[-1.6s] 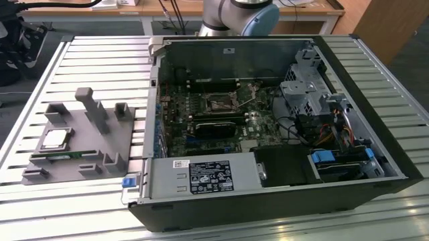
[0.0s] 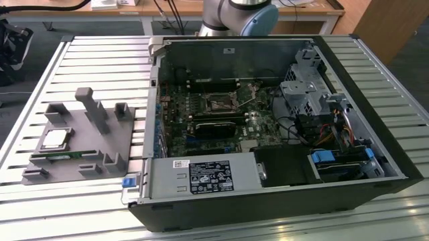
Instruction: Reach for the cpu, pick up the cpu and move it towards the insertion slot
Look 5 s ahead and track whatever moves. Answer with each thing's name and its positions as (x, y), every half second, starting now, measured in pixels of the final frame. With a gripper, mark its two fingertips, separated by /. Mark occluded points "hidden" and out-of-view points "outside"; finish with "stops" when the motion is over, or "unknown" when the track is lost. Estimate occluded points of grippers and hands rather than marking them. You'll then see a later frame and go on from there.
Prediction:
black two-finger gripper: (0, 84)/(15, 81) (0, 86)/(18, 84) (0, 89)/(20, 86) (1, 93)/(25, 90) (2, 96)/(31, 93) (3, 100)/(36, 96) (4, 104)/(41, 100) (6, 107)/(42, 103) (8, 109)/(44, 106) (10, 112)/(46, 109) (12, 115)/(48, 112)

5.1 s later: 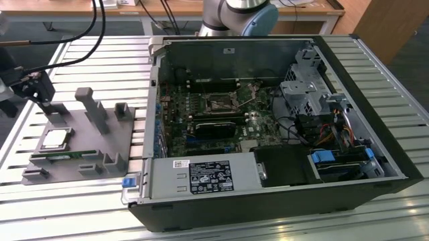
black two-finger gripper: (12, 116)/(48, 112) (15, 119)/(50, 116) (17, 121)/(52, 119) (20, 123)/(54, 121) (22, 125)/(56, 123) (24, 128)/(58, 125) (26, 130)/(59, 127) (28, 132)/(61, 130) (30, 135)/(63, 132) (32, 137)/(65, 135) (34, 139)/(66, 137)

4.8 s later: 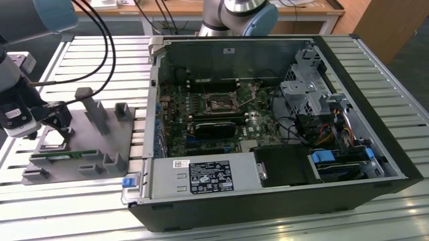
black two-finger gripper: (33, 139)/(66, 137) (35, 140)/(67, 138) (37, 141)/(68, 139) (40, 141)/(68, 139) (41, 142)/(67, 140) (42, 142)/(66, 140) (42, 141)/(66, 139) (40, 140)/(65, 138) (39, 138)/(64, 136) stops

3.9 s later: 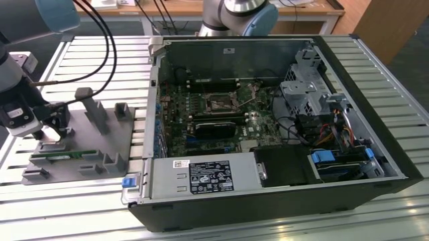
square silver CPU: (51, 135) (50, 135) (50, 134) (50, 133) (49, 133) (48, 132) (48, 131) (47, 131) (46, 131) stops
black two-finger gripper: (39, 139)/(64, 137) (38, 138)/(63, 136) (38, 137)/(63, 135) (37, 137)/(62, 135) (36, 136)/(62, 134) (36, 135)/(61, 133) (35, 135)/(61, 133) (35, 134)/(60, 132) (34, 134)/(59, 132) stops

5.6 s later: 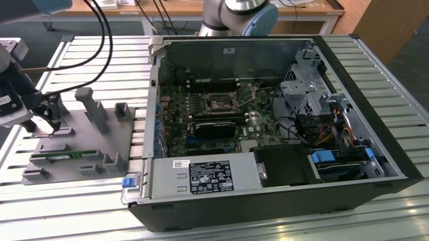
square silver CPU: (44, 127) (43, 127) (43, 126) (42, 126) (42, 125) (41, 124) (40, 124) (39, 123) (38, 121) (37, 120) (36, 118)
black two-finger gripper: (31, 131)/(57, 129) (31, 130)/(57, 128) (30, 130)/(56, 128) (30, 129)/(56, 127) (29, 129)/(55, 127) (28, 128)/(54, 126) (27, 127)/(53, 125) (26, 126)/(53, 124) (25, 125)/(52, 123) (24, 123)/(50, 121) (22, 122)/(49, 120)

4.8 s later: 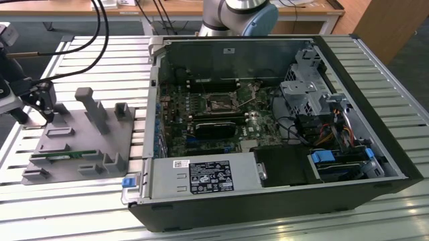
square silver CPU: (36, 118) (35, 117) (34, 116) (34, 116) (33, 114) (32, 113) (32, 112) (31, 111) (31, 110) stops
black two-finger gripper: (23, 123)/(50, 120) (22, 121)/(49, 119) (21, 120)/(48, 118) (20, 119)/(48, 118) (20, 118)/(47, 116) (19, 116)/(46, 114) (18, 115)/(46, 113) (17, 114)/(45, 112) (16, 113)/(45, 111) stops

